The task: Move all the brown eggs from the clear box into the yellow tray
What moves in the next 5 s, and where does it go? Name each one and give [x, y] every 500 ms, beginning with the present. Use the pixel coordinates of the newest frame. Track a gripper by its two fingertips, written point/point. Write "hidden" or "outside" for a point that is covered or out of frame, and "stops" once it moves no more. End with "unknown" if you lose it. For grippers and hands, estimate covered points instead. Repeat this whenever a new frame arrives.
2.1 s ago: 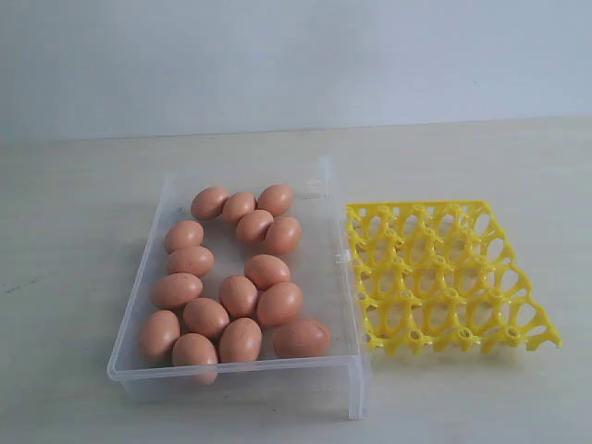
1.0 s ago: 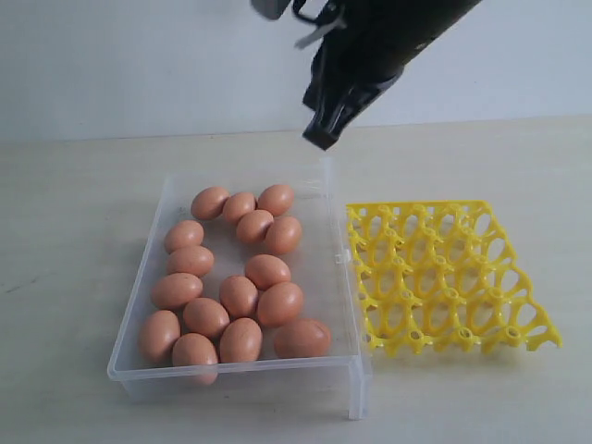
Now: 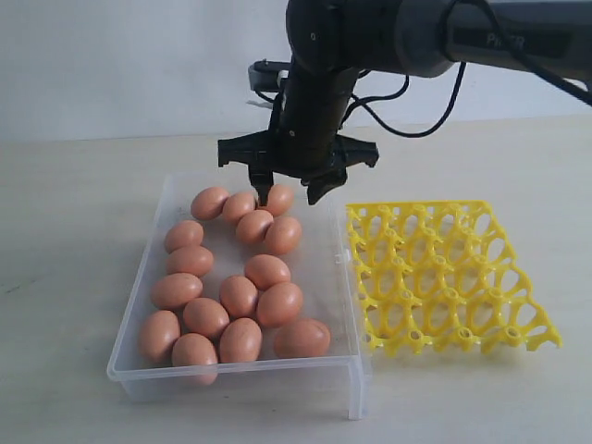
brown egg: [283, 235] [283, 235] [283, 235] [279, 228] [312, 169] hidden [375, 212] [372, 214] [367, 218] stops
brown egg: [254, 227] [254, 227] [254, 227] [243, 228] [245, 231] [248, 240] [241, 248] [234, 251] [230, 251] stops
robot's right gripper: [260, 200]/[308, 199] [261, 214]/[305, 227] [267, 223]/[309, 237] [266, 226]/[301, 237] [256, 133]/[294, 137] [361, 146]/[397, 138] [361, 186]/[395, 184] [354, 201]/[388, 201] [369, 150]/[377, 150] [242, 203]/[255, 200] [203, 234]/[247, 222]

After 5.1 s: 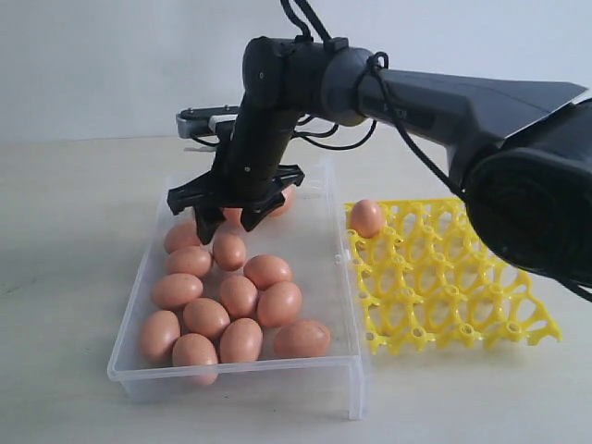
brown egg: [229, 251] [280, 205] [330, 159] [380, 113] [391, 144] [403, 175] [406, 194] [405, 203] [404, 213] stops
robot's right gripper: [202, 239]/[245, 227] [212, 257]/[245, 249] [217, 156]/[251, 145] [356, 124]/[394, 116] [397, 158]/[433, 158] [387, 185]/[420, 185] [386, 191]/[419, 192] [380, 199]/[422, 199] [342, 154]/[343, 154] [262, 270]/[290, 236] [254, 279]/[273, 242]

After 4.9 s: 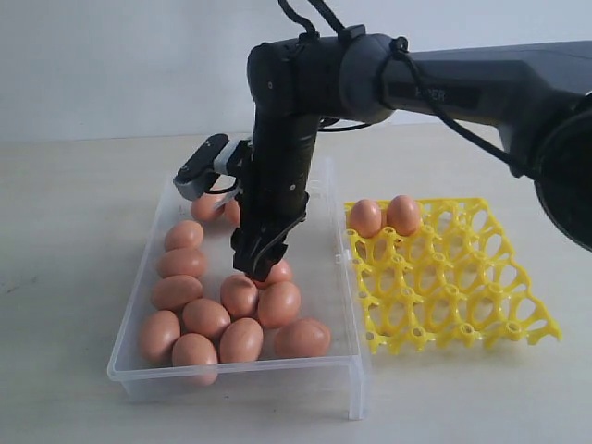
brown egg: [269, 272] [268, 256] [314, 199] [429, 133] [472, 162] [455, 201] [447, 213] [444, 218] stops
robot's right gripper: [255, 278]/[274, 241] [259, 291]/[273, 261] [252, 183]/[278, 156] [415, 136]/[455, 132] [442, 170]/[478, 174] [432, 198]/[466, 203] [426, 202]/[462, 204] [443, 99]/[444, 98] [300, 181]/[301, 180] [277, 269]/[318, 260] [252, 301]/[295, 294]

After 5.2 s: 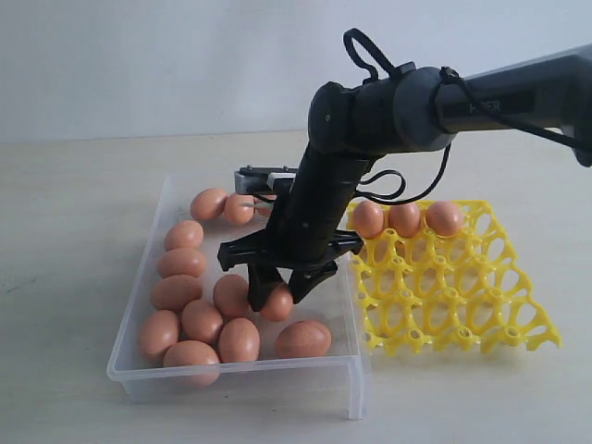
brown egg: [274, 299] [278, 212] [403, 153] [476, 144] [493, 174] [489, 195] [488, 202] [482, 214] stops
robot's right gripper: [252, 305]/[290, 299] [257, 217]/[294, 206] [379, 152]/[420, 143] [466, 146]/[509, 141] [470, 187]/[510, 184] [467, 209]/[505, 205] [468, 203]/[506, 199] [460, 208]/[504, 204] [431, 121]/[431, 121] [234, 252]/[265, 236] [207, 280]/[246, 251]

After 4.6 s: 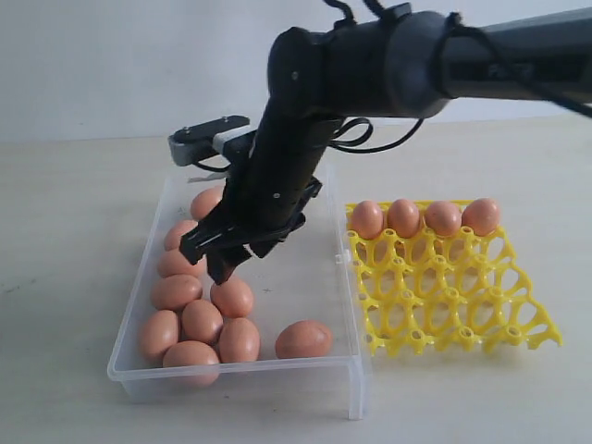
brown egg: [231, 296] [231, 296] [237, 293] hidden [374, 182] [381, 202] [380, 215] [373, 229] [374, 248] stops
robot's right gripper: [216, 276]/[257, 252] [210, 286]/[248, 257] [215, 310]/[245, 288] [226, 170]/[260, 151] [346, 195]/[384, 178] [364, 206]/[401, 193] [354, 222]/[389, 210] [352, 228]/[394, 213] [354, 85]/[354, 85] [220, 257]/[237, 248] [173, 294]/[219, 273]

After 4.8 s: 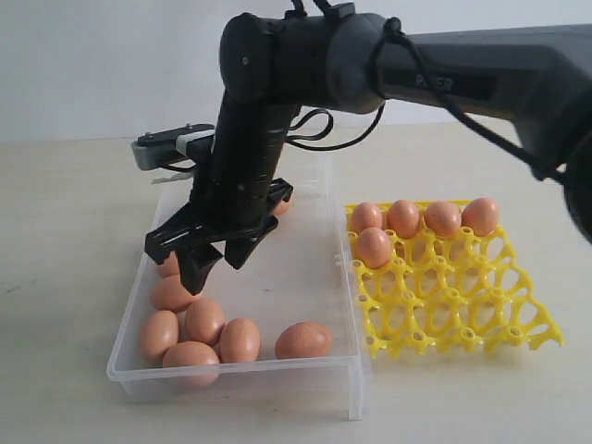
brown egg: [204, 320] [207, 320] [215, 292] [225, 251] hidden [419, 213] [413, 226] [413, 234] [413, 242] stops
robot's right gripper: [187, 289]/[230, 265] [174, 310]/[220, 291] [185, 332]/[223, 317] [228, 161]/[264, 145] [394, 181]/[433, 167] [395, 223]/[430, 209] [388, 232]/[427, 217] [403, 156]/[404, 155] [225, 325]/[266, 314] [209, 337]/[261, 323] [212, 297]/[252, 283]

